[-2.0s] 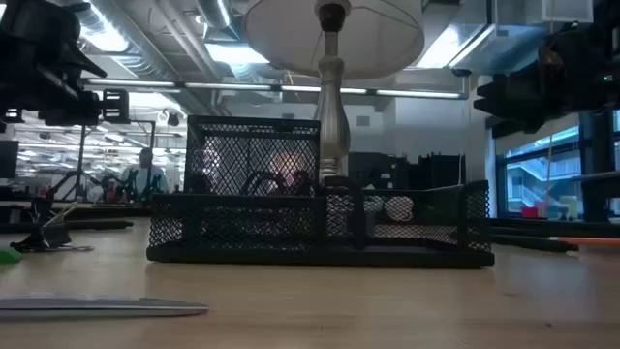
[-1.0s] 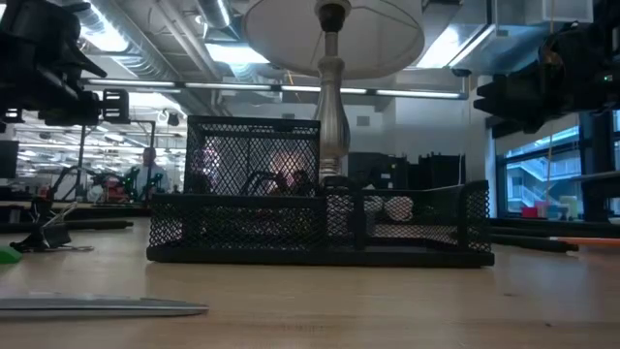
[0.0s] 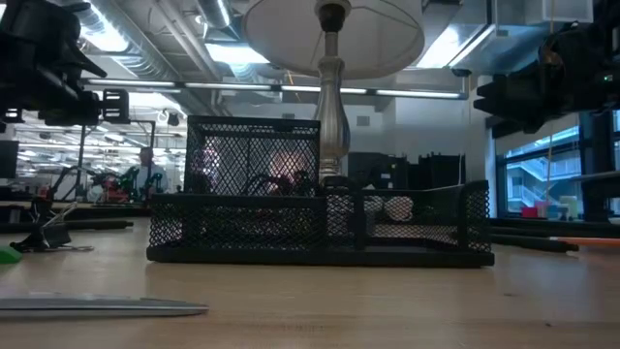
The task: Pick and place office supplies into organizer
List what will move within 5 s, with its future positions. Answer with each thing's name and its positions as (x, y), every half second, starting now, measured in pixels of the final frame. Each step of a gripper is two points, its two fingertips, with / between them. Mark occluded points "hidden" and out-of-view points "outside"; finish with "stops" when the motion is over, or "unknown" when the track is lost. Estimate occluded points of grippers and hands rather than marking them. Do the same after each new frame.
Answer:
robot's left gripper: (91, 124)/(95, 124) (91, 124)/(95, 124) (91, 124)/(95, 124) (91, 124)/(95, 124) (92, 124)/(95, 124) (99, 126)/(103, 126) (112, 128)/(120, 129) (157, 107)/(169, 101) (163, 134)/(173, 132) (99, 159)/(87, 158) (80, 179)/(58, 177)

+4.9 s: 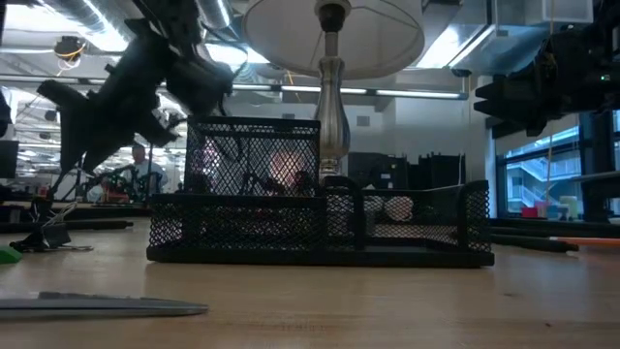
small black binder clip: (41, 208) (41, 208) (41, 208) (41, 208) (41, 208) (41, 208) (41, 208) (42, 209) (46, 210) (75, 196) (120, 112)
robot's left gripper: (83, 175)/(62, 173) (50, 195)/(23, 192) (54, 214)/(26, 215) (46, 220)/(16, 219) (36, 226)/(5, 227) (36, 227)/(11, 228) (42, 228)/(26, 229) (30, 224)/(26, 224) (49, 222)/(46, 222) (78, 197)/(75, 197) (103, 124)/(101, 122)

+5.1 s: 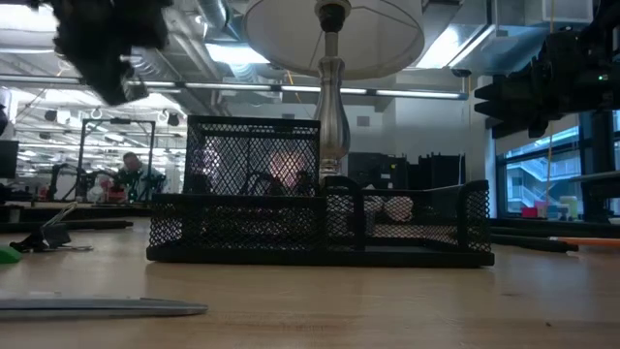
small black binder clip: (130, 92) (146, 41) (162, 23) (189, 35) (245, 122) (238, 158) (230, 194) (223, 223) (217, 226) (210, 229) (206, 231)
robot's left gripper: (117, 105)/(115, 103) (165, 25)/(164, 23) outside (243, 32)/(242, 30) (235, 165)/(235, 165) (219, 209)/(218, 210) (201, 225)/(198, 228) (200, 212)/(194, 215) (200, 209)/(195, 213) (190, 213)/(187, 214) (175, 198)/(169, 201)

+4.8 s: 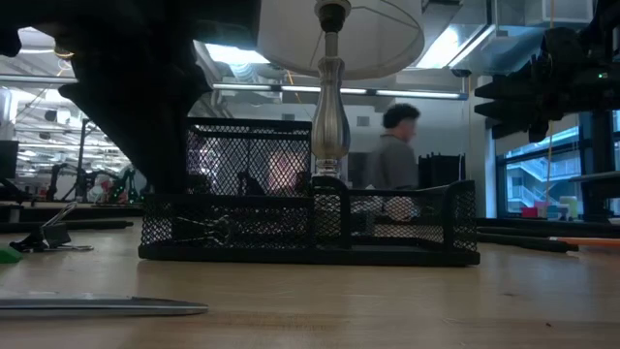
large black binder clip: (48, 236) (48, 236) (48, 236) (48, 236) (48, 236) (48, 236) (44, 236) (37, 237) (35, 237) (32, 237) (24, 230)
robot's left gripper: (180, 197)/(175, 200) (168, 152)/(162, 152) (67, 109)/(5, 100) (85, 173)/(31, 178) (108, 194)/(61, 199) (87, 223)/(35, 229) (81, 226)/(26, 232) (72, 227)/(36, 231) (72, 225)/(29, 228) (61, 226)/(33, 228) (31, 227)/(26, 227)

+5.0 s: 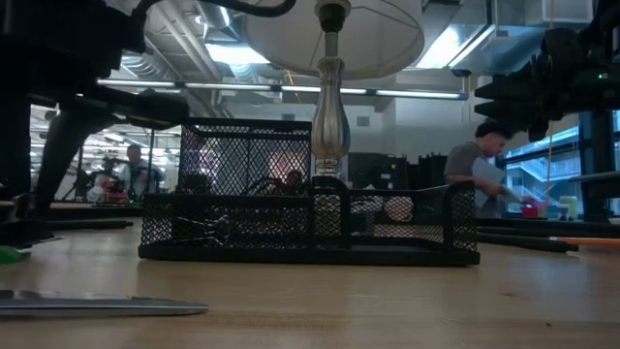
large black binder clip: (24, 230) (75, 189) (126, 148) (163, 138) (178, 176) (194, 214) (201, 224) stops
green plastic cutter: (6, 255) (6, 255) (6, 255) (6, 255) (6, 255) (6, 255) (6, 255) (6, 255) (6, 255) (6, 255) (26, 238)
robot's left gripper: (31, 227)/(26, 227) (28, 215)/(27, 215) (78, 150)/(78, 150) (199, 114)/(199, 114) (206, 176)/(206, 176) (188, 198)/(184, 199) (186, 164)/(174, 166) (18, 180)/outside (6, 223)/outside outside outside

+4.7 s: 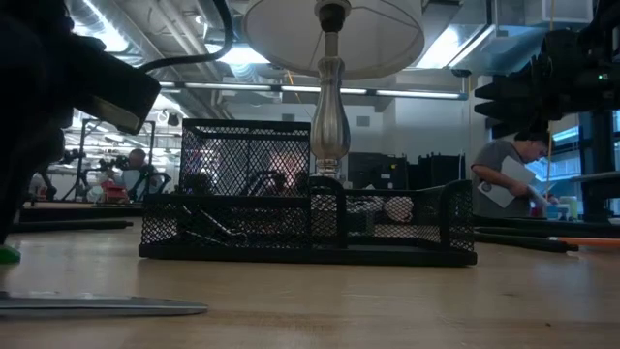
green plastic cutter: (6, 255) (40, 227) (74, 199) (158, 167) (206, 172) (215, 195) (213, 226) (212, 233) stops
robot's left gripper: outside outside (24, 229)/(16, 230) (192, 167)/(192, 163) (230, 173)/(230, 171) (231, 175)/(230, 173) (209, 171)/(204, 163) (131, 115)/(107, 76) (105, 87)/(56, 40) outside outside

